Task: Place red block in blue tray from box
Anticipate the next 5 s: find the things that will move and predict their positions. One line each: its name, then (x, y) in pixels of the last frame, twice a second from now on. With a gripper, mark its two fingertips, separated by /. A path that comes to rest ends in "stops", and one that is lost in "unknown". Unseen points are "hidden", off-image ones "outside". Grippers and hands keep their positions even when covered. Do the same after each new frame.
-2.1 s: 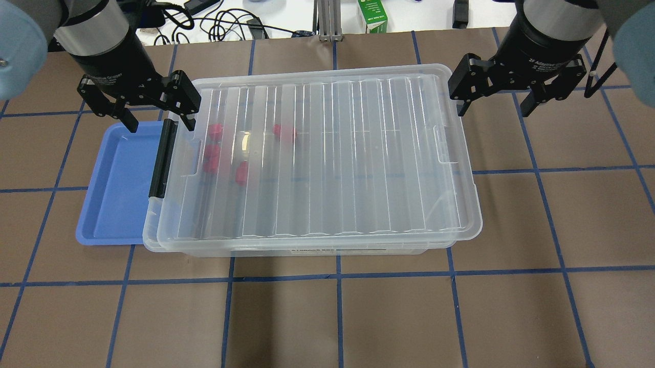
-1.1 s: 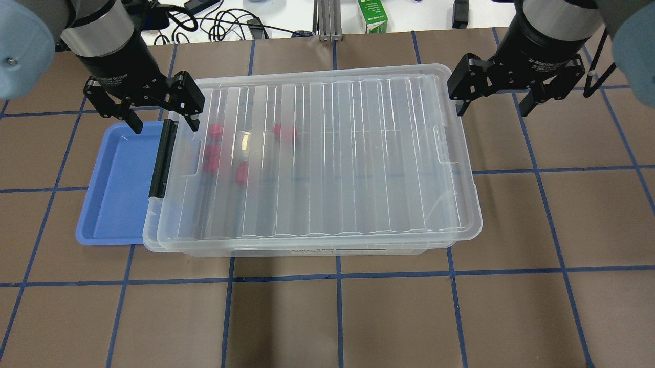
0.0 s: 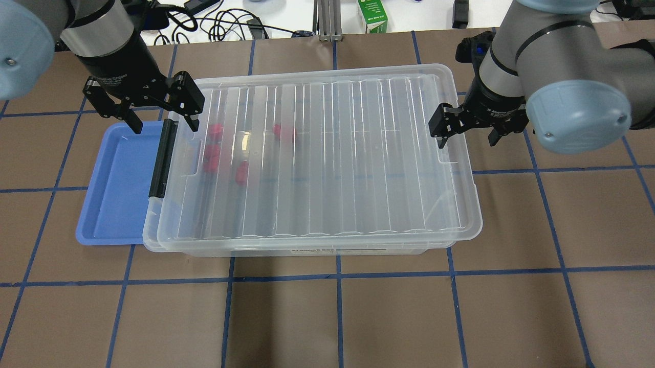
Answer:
clear plastic lid: (318, 156) (318, 156) (334, 156) (351, 156) (369, 155) (388, 155) (407, 154) (420, 155) (427, 155) (430, 155) (434, 155)
robot's left gripper: (143, 130)/(195, 127) (143, 130)/(195, 127) (144, 130)/(195, 127) (143, 130)/(195, 128) (143, 130)/(194, 128) (145, 131)/(196, 128) (158, 123)/(205, 121) (177, 140)/(219, 137) (196, 158)/(232, 155) (212, 169)/(243, 165) (219, 178)/(249, 174)
robot's right gripper: (442, 144)/(489, 142) (447, 139)/(491, 135) (451, 140)/(493, 135) (477, 137)/(519, 132) (503, 136)/(545, 129) (524, 138)/(565, 128) (544, 139)/(585, 129) (561, 142)/(602, 131) (571, 143)/(612, 133) (572, 143)/(613, 132) (580, 133)/(623, 123)

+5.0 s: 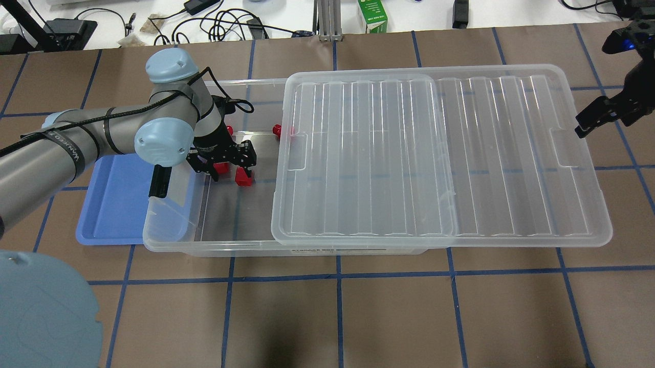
red block: (244, 174) (244, 174) (243, 174) (237, 170) (218, 147) (163, 120) (122, 117) (126, 138) (129, 158) (134, 173) (141, 178)
robot's left gripper: (219, 178)/(249, 174) (228, 182)/(257, 177) (233, 183)/(256, 179) (234, 174)/(247, 172) (219, 154)/(233, 152) (167, 123)/(184, 120) (90, 122)/(107, 120) (92, 145)/(106, 144) (122, 169)/(135, 167) (132, 180)/(144, 179) (124, 182)/(150, 179)
robot's right gripper: (580, 133)/(623, 123) (619, 111)/outside (639, 108)/outside (591, 101)/outside (503, 89)/(563, 94) (462, 81)/(519, 86) stops

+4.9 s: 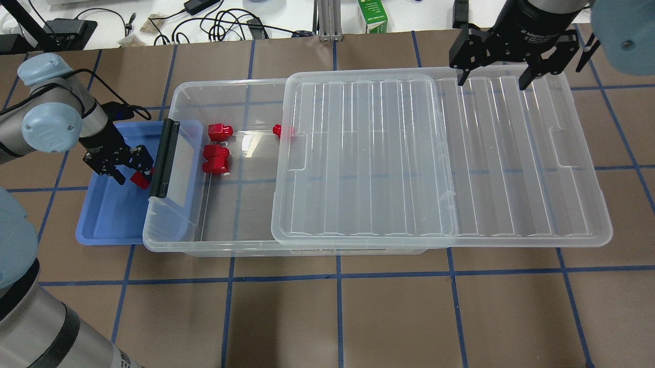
clear plastic lid: (434, 155) (434, 155) (434, 155) (434, 155) (434, 155) (418, 155) (399, 155) (378, 155) (352, 156) (329, 157) (319, 157)
robot's left gripper: (128, 183)/(149, 181) (114, 171)/(146, 169) (82, 137)/(120, 133) (80, 109)/(126, 107) (112, 110)/(162, 110) (131, 120)/(181, 122) (136, 122)/(185, 126) stops
robot's right gripper: (463, 80)/(519, 85) (487, 77)/(544, 76) (580, 87)/(636, 79) (603, 127)/(652, 119) (598, 149)/(645, 142) (587, 156)/(633, 152) (563, 149)/(608, 148) (533, 144)/(577, 145) (501, 141)/(546, 143) (480, 143)/(524, 143) (469, 144)/(512, 143)

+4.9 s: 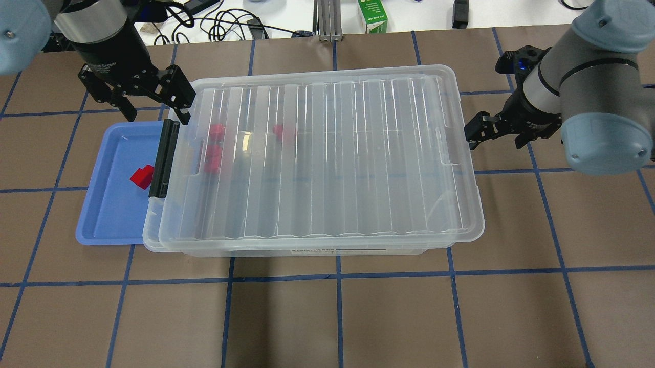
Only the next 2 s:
robot's right gripper: (473, 144)/(516, 143) (465, 140)/(507, 140) (490, 112)/(537, 109) (519, 89)/(575, 86) (493, 95)/(552, 99)

